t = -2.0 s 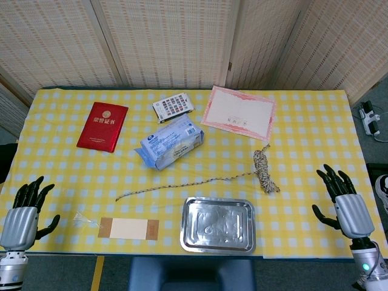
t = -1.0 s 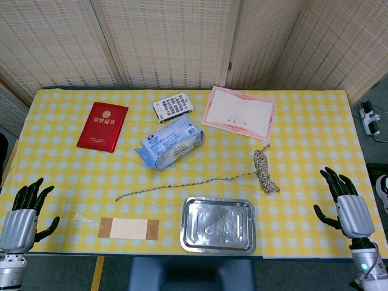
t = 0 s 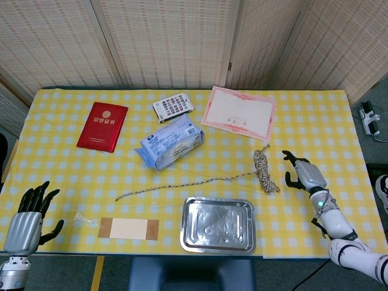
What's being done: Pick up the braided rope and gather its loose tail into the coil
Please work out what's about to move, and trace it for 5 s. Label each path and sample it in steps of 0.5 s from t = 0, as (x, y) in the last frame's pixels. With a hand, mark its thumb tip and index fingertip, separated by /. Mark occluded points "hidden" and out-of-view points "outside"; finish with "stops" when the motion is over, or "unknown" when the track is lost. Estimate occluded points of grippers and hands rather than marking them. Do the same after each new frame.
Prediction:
braided rope: (241, 176) (241, 176) (235, 176) (234, 176) (235, 176) (235, 176) (234, 176) (234, 177) (235, 177) (235, 176) (233, 174)
left hand: (62, 221)/(59, 190) (62, 221)/(58, 190) (60, 222)/(57, 191) (60, 222)/(56, 191) (59, 222)/(55, 192) (58, 223)/(54, 193) (58, 223)/(55, 193) (58, 223)/(55, 193) (60, 221)/(57, 192) (71, 215)/(70, 188) (103, 204)/(107, 190)
right hand: (287, 172)/(283, 158) (269, 165)/(266, 156) (247, 174)/(243, 163) (251, 179)/(246, 157) (269, 183)/(263, 153) (264, 183)/(256, 157) (260, 183)/(253, 163) (255, 183)/(250, 165) (256, 183)/(252, 167) (257, 181)/(252, 166) (253, 179)/(249, 164)

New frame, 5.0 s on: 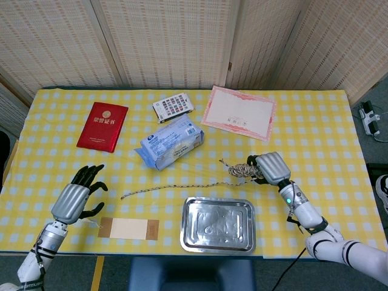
braided rope: (233, 174) (233, 175) (233, 173) (233, 174) (233, 174) (233, 174) (230, 173) (212, 181) (196, 194) (190, 194) (187, 180)
left hand: (103, 204)/(107, 190) (126, 196)/(129, 185) (132, 195)/(135, 185) (132, 195)/(134, 188) (133, 194)/(133, 190) (132, 193)/(132, 190) (127, 188)/(128, 185) (132, 180)/(133, 177) (149, 164)/(151, 161) (167, 160)/(169, 157) (170, 175)/(173, 171)
right hand: (253, 179)/(249, 164) (252, 179)/(249, 164) (253, 178)/(249, 163) (252, 179)/(249, 164) (252, 179)/(249, 164) (252, 179)/(249, 164) (248, 178)/(245, 163) (228, 188)/(222, 171) (210, 203)/(200, 186) (200, 205)/(190, 187) (191, 190)/(187, 170)

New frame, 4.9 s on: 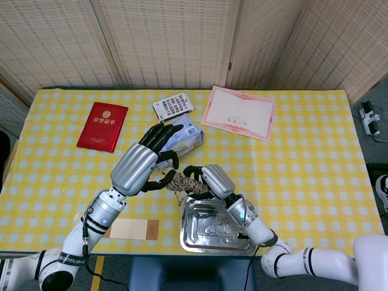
braided rope: (187, 184) (189, 161) (210, 152) (207, 162) (197, 178) (187, 192) (174, 198) (171, 193) (174, 174) (182, 160) (186, 160)
left hand: (173, 172)/(176, 168) (158, 189)/(160, 185) (129, 187)/(131, 184) (129, 183)/(131, 180) (129, 172)/(130, 169) (134, 162)/(136, 159) (152, 162)/(154, 158) (166, 171)/(168, 167) (163, 185)/(165, 181) (154, 188)/(156, 184) (153, 188)/(154, 185)
right hand: (190, 195)/(185, 175) (194, 171)/(194, 150) (215, 158)/(221, 135) (213, 171)/(214, 144) (207, 191)/(203, 166) (198, 205)/(190, 183) (183, 211)/(174, 190) (175, 203)/(168, 182) (176, 184)/(175, 162) (184, 172)/(186, 147) (187, 172)/(191, 144)

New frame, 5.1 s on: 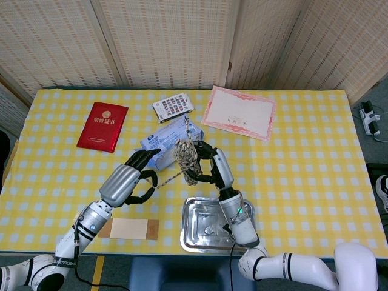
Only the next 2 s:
braided rope: (186, 161) (195, 164) (204, 164) (215, 170) (219, 171)
left hand: (153, 189)/(155, 185) (143, 180)/(151, 170) (125, 181)/(130, 145) (92, 177)/(91, 142) (66, 188)/(62, 155)
right hand: (188, 173)/(192, 144) (200, 179)/(198, 149) (209, 176)/(206, 152) (221, 181)/(215, 158) (224, 181)/(219, 159)

